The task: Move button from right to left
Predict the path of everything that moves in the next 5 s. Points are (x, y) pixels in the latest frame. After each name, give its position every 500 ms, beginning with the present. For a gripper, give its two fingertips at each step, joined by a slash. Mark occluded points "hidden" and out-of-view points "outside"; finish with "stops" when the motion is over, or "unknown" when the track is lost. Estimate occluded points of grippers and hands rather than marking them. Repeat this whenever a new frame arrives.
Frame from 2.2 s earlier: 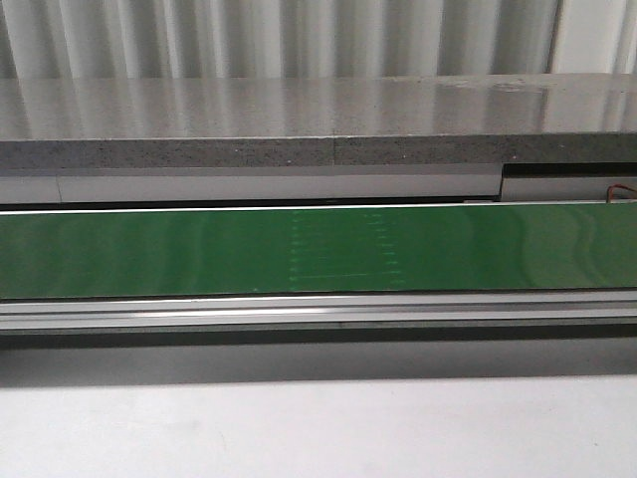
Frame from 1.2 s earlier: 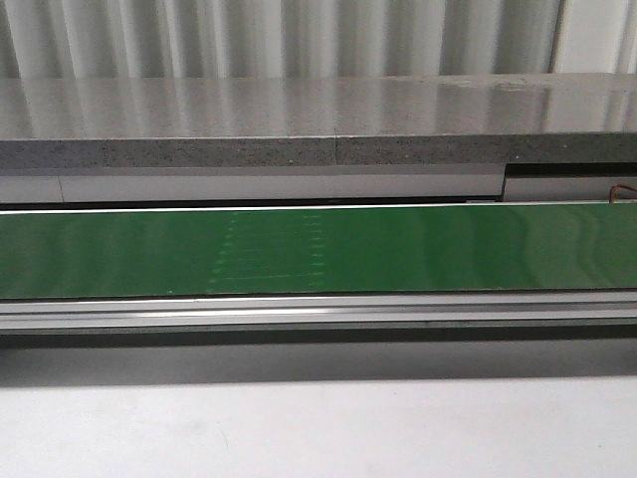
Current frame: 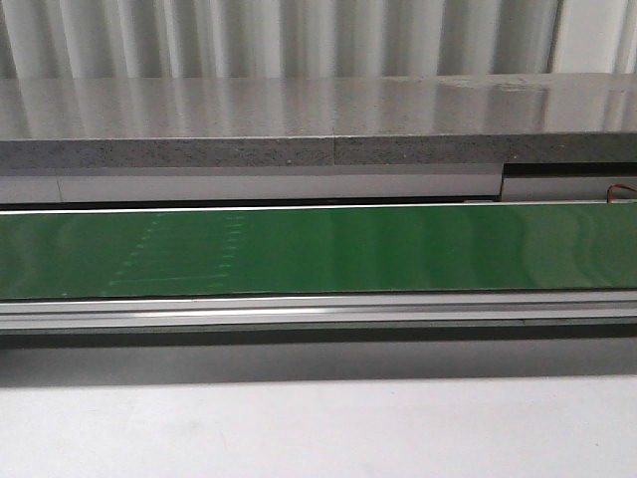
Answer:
yellow push button with blue base: hidden hidden hidden hidden hidden hidden hidden hidden (635, 185) (619, 219) (591, 221)

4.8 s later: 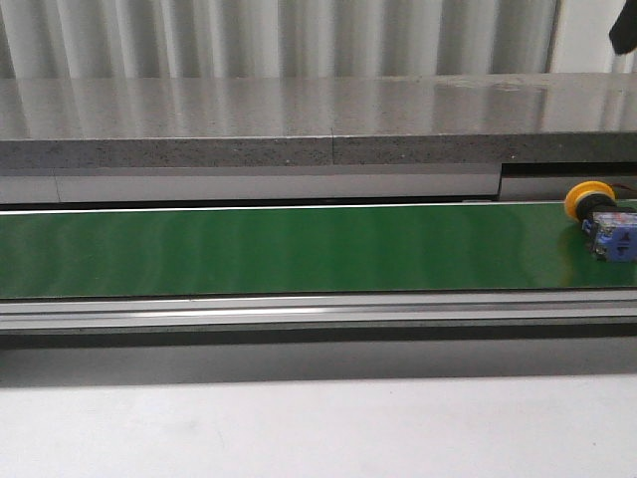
yellow push button with blue base: (604, 221) (570, 222) (535, 223) (496, 224) (454, 225) (416, 226) (380, 227) (343, 227) (307, 228) (269, 229) (233, 230)

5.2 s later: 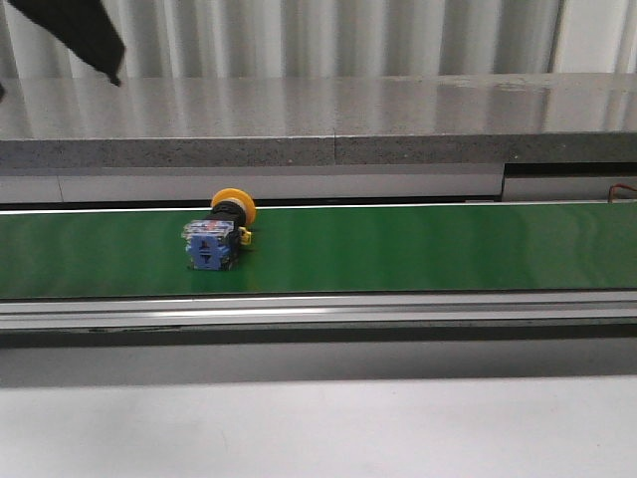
yellow push button with blue base: (219, 230) (183, 231) hidden hidden hidden hidden hidden hidden hidden hidden hidden
robot's left gripper: (7, 133)/(101, 109) (143, 220)/(225, 218) (152, 277)/(188, 278) outside/(34, 155) outside outside outside outside outside outside outside

